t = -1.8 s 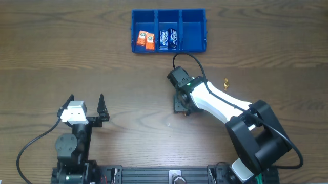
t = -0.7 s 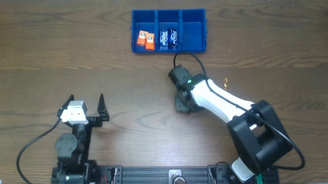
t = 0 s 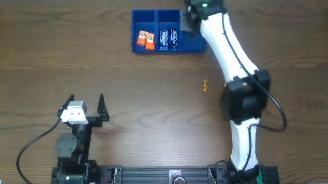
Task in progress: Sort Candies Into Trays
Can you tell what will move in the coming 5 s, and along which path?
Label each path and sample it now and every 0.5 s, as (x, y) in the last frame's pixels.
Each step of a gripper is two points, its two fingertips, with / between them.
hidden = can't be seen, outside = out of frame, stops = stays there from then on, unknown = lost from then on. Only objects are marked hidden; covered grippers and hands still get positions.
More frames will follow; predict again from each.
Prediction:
gold wrapped candy: (206, 85) (206, 85) (206, 85) (206, 85) (206, 85) (206, 85) hidden hidden hidden hidden (191, 42)
robot's right gripper: (191, 24)/(195, 24) (190, 23)/(201, 23) (189, 27)/(213, 27) (195, 76)/(216, 76) (196, 85)/(214, 85) (201, 85)/(209, 85) (203, 85)/(206, 85) (197, 23)/(201, 23) (190, 27)/(194, 27) (183, 27)/(202, 26) (198, 27)/(224, 27)

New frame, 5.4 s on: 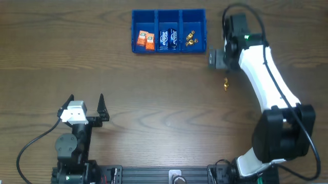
gold wrapped candy: (226, 84) (226, 84) (226, 84) (226, 84) (226, 84) (226, 84) hidden hidden hidden hidden (192, 34)
robot's right gripper: (214, 65)/(239, 66) (215, 79)/(238, 81) (216, 84)/(235, 85) (218, 84)/(232, 85) (221, 84)/(229, 85) (223, 85)/(226, 86) (198, 18)/(202, 17) (188, 25)/(191, 24) (192, 24)/(195, 24) (184, 24)/(207, 24) (214, 8)/(245, 9)

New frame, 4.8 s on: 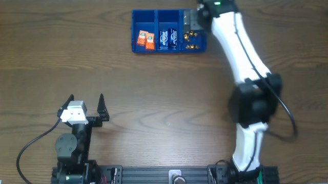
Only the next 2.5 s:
robot's right gripper: (190, 22)/(215, 21) (256, 57)/(293, 63) (228, 90)/(257, 88) (222, 95)/(248, 92) stops

